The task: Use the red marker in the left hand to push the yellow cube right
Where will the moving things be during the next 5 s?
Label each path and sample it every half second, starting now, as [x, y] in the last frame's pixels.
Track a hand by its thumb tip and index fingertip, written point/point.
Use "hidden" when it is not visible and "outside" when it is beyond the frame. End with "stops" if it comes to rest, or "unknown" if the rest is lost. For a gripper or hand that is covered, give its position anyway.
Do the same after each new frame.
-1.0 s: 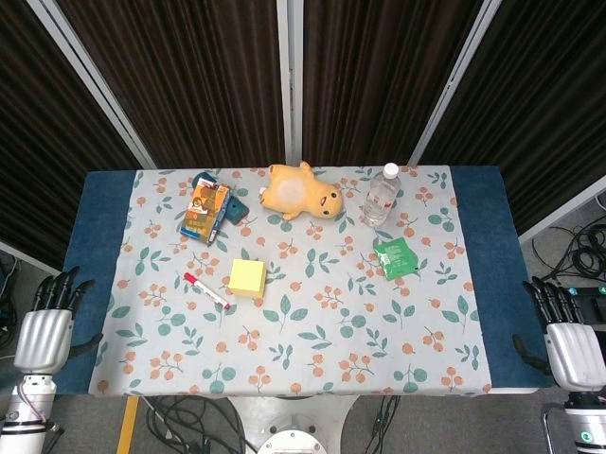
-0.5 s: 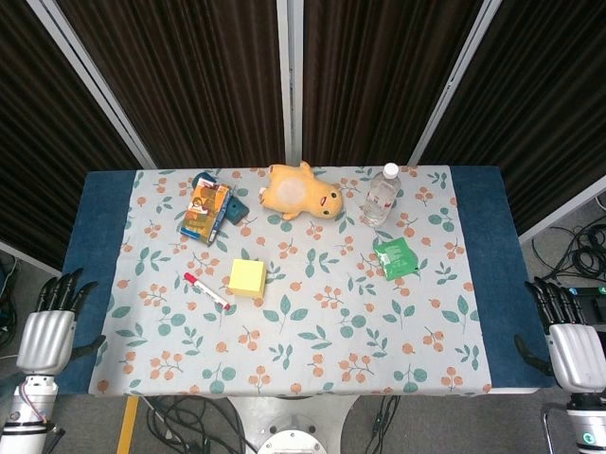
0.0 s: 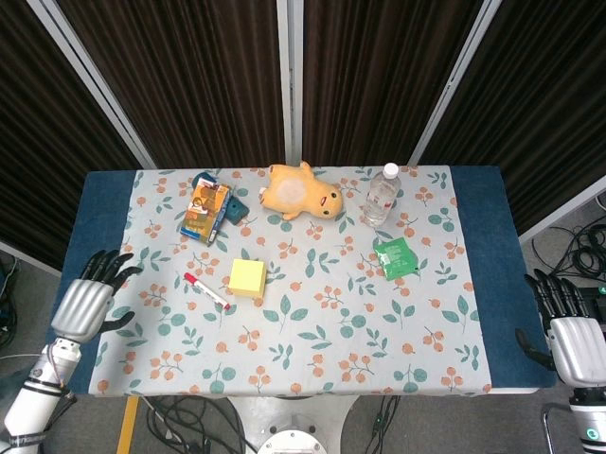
red and white marker: [207, 291] [207, 291] [207, 291] [205, 294] [204, 295] [205, 295] [205, 294] [202, 292] [189, 288] [189, 283] [210, 281]
left robot hand: [133, 314]/[141, 270] [173, 300]/[190, 265] [193, 302]/[210, 274] [195, 305]/[205, 284] [196, 301]/[203, 286] [199, 297]/[205, 286] [200, 296]/[205, 287] [197, 295]/[200, 287] [183, 292]/[185, 284] [182, 288]/[182, 280] [205, 285]/[205, 277]
right robot hand: [518, 330]/[526, 275] [520, 329]/[528, 274] [525, 331]/[533, 276] [525, 330]/[533, 276] [526, 331]/[535, 277] [527, 331]/[536, 277] [527, 331]/[536, 277] [527, 331]/[535, 277] [528, 331]/[536, 276] [527, 329]/[536, 274] [532, 329]/[542, 274]

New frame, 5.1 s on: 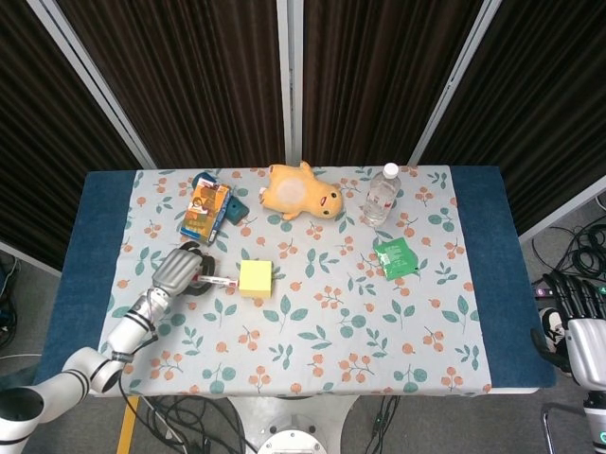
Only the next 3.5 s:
red and white marker: [214, 280] [231, 282] [248, 274] [273, 269] [293, 267] [271, 274] [227, 287] [217, 288]
yellow cube: [255, 278] [271, 278] [288, 271] [313, 265] [330, 261] stops
left robot hand: [209, 285]/[209, 276] [226, 286]/[226, 277] [243, 278]/[242, 270] [267, 272]/[268, 264] [287, 270]/[288, 262] [265, 278]/[266, 269] [220, 290]/[221, 281] [196, 287]/[203, 266]
right robot hand: [533, 329]/[544, 274] [537, 331]/[547, 276] [538, 331]/[549, 277] [541, 331]/[552, 277] [546, 332]/[558, 277] [544, 332]/[556, 277] stops

